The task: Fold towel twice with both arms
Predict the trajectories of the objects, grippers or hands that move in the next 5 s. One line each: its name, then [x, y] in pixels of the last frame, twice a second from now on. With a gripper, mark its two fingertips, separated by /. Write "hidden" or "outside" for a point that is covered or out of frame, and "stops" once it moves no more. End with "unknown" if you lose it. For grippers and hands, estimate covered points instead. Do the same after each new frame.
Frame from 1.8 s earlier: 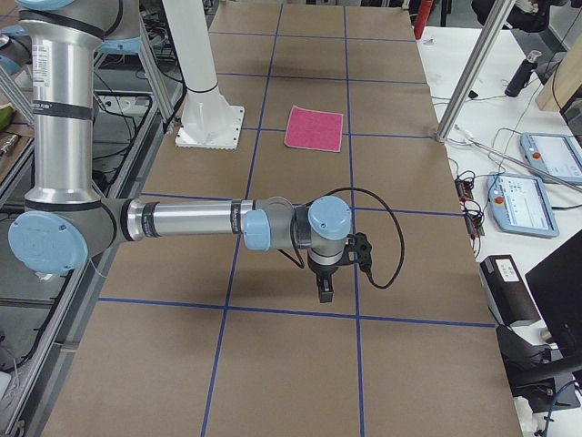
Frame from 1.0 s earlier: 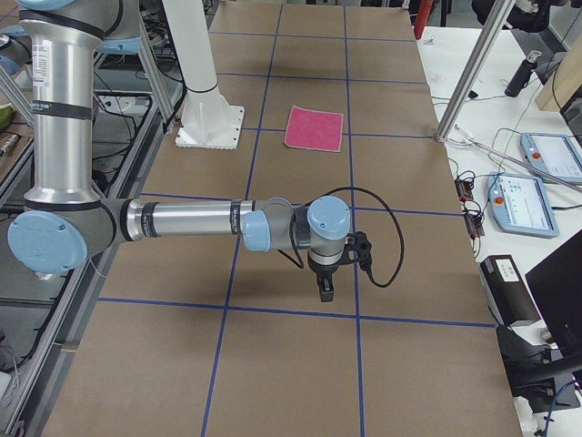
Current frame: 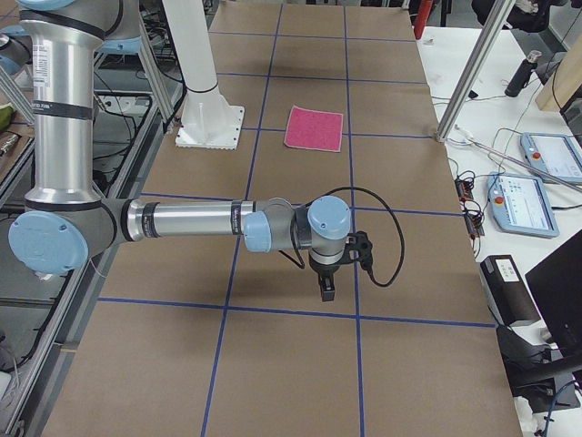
robot's left gripper: outside/[324, 3] [326, 1]/[326, 7] [330, 2]/[331, 8] [331, 8]/[332, 14] [331, 13]/[332, 19] [332, 16]/[334, 22] stops
robot's right gripper: [321, 263]/[326, 294] [322, 260]/[326, 291] [324, 233]/[325, 261] [330, 182]/[323, 205] [320, 139]/[307, 156] [308, 126]/[294, 139] [303, 129]/[289, 140] [298, 136]/[284, 146] [295, 139]/[283, 147] stops

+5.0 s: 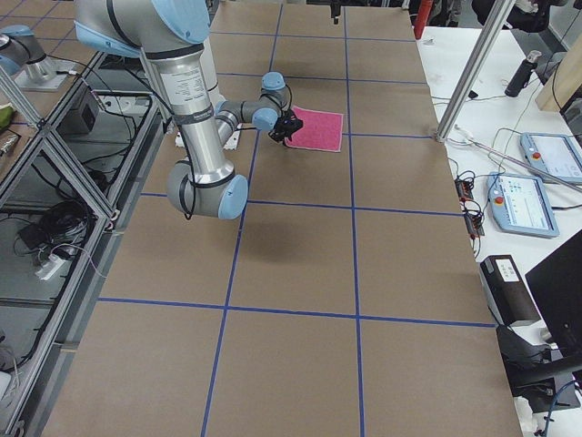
robot's left gripper: [332, 18]/[334, 24] [332, 18]/[335, 24] [332, 18]/[335, 24] [334, 21]/[338, 27] [328, 41]/[334, 47] [299, 73]/[306, 79] [284, 91]/[290, 98] [286, 99]/[290, 105] [286, 104]/[290, 108] stops

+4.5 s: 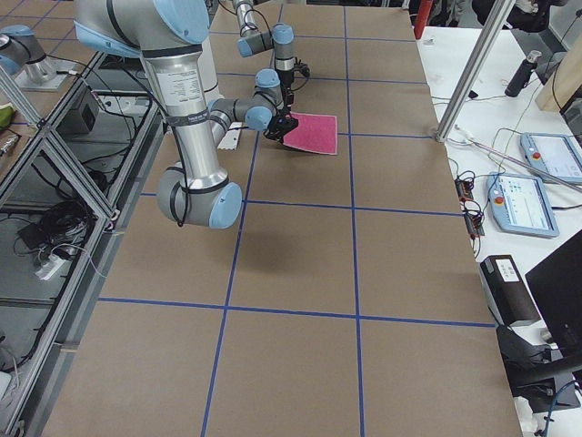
robot's left gripper: [286, 107]/[289, 111] [286, 109]/[288, 112] [287, 110]/[287, 111] [287, 110]/[287, 110] [285, 106]/[285, 106] [282, 104]/[282, 104] [300, 104]/[300, 104] [318, 108]/[318, 108] [326, 107]/[326, 107] [328, 107]/[328, 107] [331, 110]/[331, 110]
robot's right gripper: [282, 142]/[282, 142] [282, 142]/[282, 142] [282, 142]/[282, 142] [282, 142]/[282, 142] [280, 139]/[280, 139] [281, 137]/[281, 137] [302, 136]/[302, 136] [322, 140]/[322, 140] [330, 143]/[330, 143] stops

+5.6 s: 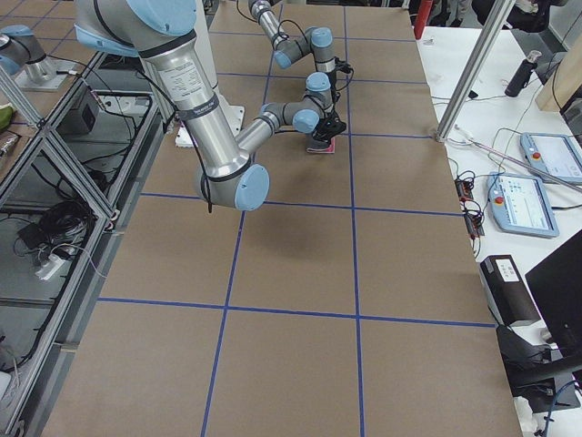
robot's right gripper: [329, 143]/[329, 143] [329, 143]/[329, 143] [329, 144]/[329, 144] [329, 144]/[329, 144] [329, 144]/[329, 144] [329, 145]/[329, 145] [328, 145]/[328, 145] [331, 141]/[319, 147] [325, 138]/[308, 147] [318, 140]/[301, 147] [313, 143]/[300, 148]

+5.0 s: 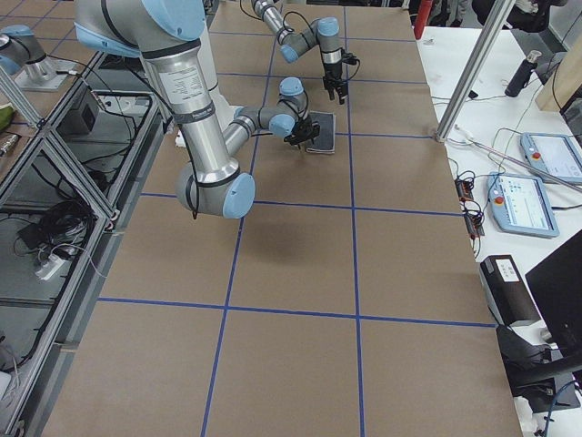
pink and gray towel: [321, 132] [321, 132] [320, 132] [315, 134] [309, 136] [302, 137] [296, 137] [290, 137] stops
robot's left gripper: [333, 99]/[342, 103] [333, 99]/[342, 103] [333, 99]/[342, 103] [333, 97]/[342, 101] [333, 95]/[342, 98] [333, 95]/[342, 98] [331, 96]/[340, 99] [319, 103]/[328, 107] [305, 112]/[311, 116] [302, 116]/[306, 118] [302, 117]/[306, 120]
robot's right gripper: [313, 143]/[300, 148] [310, 146]/[304, 149] [308, 147]/[307, 148] [308, 146]/[308, 146] [296, 139]/[296, 139] [272, 128]/[271, 129] [267, 122]/[262, 123] [293, 118]/[274, 126] [324, 127]/[305, 139] [331, 134]/[312, 146] [330, 137]/[312, 148]

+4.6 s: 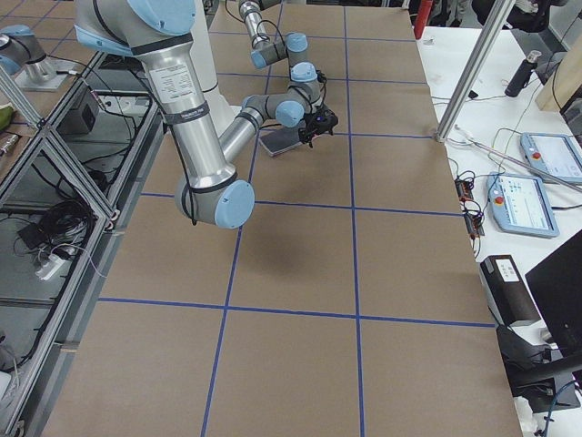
pink and gray towel: [289, 137] [289, 137] [289, 137] [289, 137] [292, 136] [305, 136] [318, 135] [328, 135] stops
robot's left gripper: [302, 116]/[306, 119] [302, 117]/[306, 120] [302, 118]/[306, 121] [303, 119]/[306, 122] [306, 120]/[306, 120] [323, 118]/[323, 118] [347, 122]/[347, 122] [355, 115]/[361, 117] [337, 113]/[346, 116] [311, 110]/[322, 115] [299, 117]/[308, 121]

